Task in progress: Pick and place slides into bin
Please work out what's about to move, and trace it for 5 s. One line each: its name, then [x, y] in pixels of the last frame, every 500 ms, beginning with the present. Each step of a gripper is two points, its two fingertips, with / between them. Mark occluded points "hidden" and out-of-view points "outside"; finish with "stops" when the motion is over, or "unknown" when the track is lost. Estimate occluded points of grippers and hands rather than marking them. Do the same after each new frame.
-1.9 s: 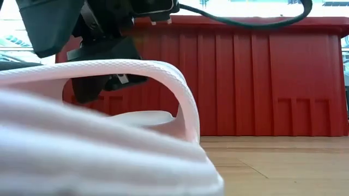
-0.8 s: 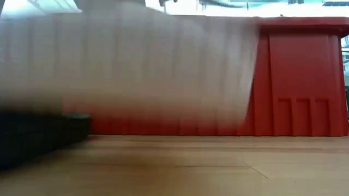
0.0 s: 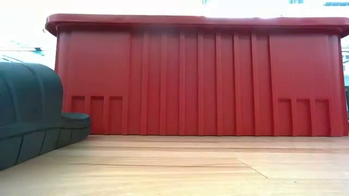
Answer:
black robot gripper: outside outside outside [103, 13]/[107, 13] [130, 20]/[136, 20] [137, 39]/[144, 39] [143, 54]/[149, 54] [142, 68]/[148, 68] [142, 76]/[148, 76] [144, 80]/[152, 80] [143, 83]/[159, 83]

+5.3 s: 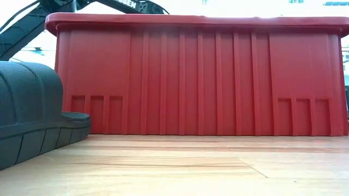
black robot gripper: [140, 84]/[165, 84] [140, 84]/[168, 84] [138, 71]/[166, 71] [137, 48]/[165, 48] outside outside outside outside outside outside outside

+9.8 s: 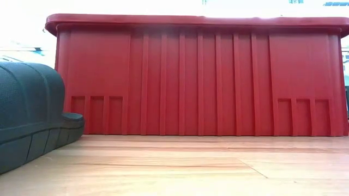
black slide with white stripes: hidden [119, 7] [118, 19] [117, 26] hidden hidden hidden hidden hidden hidden hidden
black robot gripper: outside outside outside [108, 35]/[116, 35] [104, 50]/[114, 50] [99, 57]/[118, 57] [94, 64]/[122, 64] [103, 49]/[131, 48] [117, 29]/[141, 27] [113, 16]/[121, 14] outside

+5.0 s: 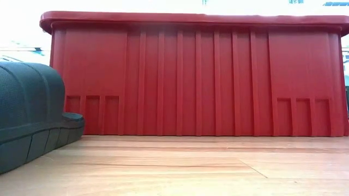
red plastic bin: [196, 74] [196, 74] [196, 74] [196, 72] [196, 72] [199, 75] [203, 77] stops
black robot gripper: outside outside [64, 15]/[71, 15] outside outside [69, 25]/[77, 23] [68, 25]/[74, 23] [31, 10]/[58, 16] [7, 39]/[44, 48] [0, 79]/[29, 82] [1, 100]/[18, 100]

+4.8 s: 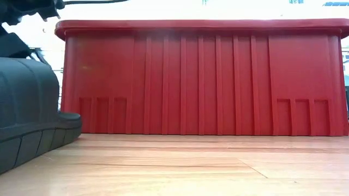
black slide: [31, 114] [31, 112] [20, 77] [53, 1] [73, 5] [93, 10] [113, 14] hidden hidden hidden hidden
black robot gripper: [0, 95]/[22, 95] [2, 106]/[13, 106] [3, 68]/[14, 70] outside outside outside [106, 11]/[115, 11] [115, 42]/[123, 42] [121, 63]/[130, 63] [123, 76]/[132, 76] [122, 84]/[132, 84]

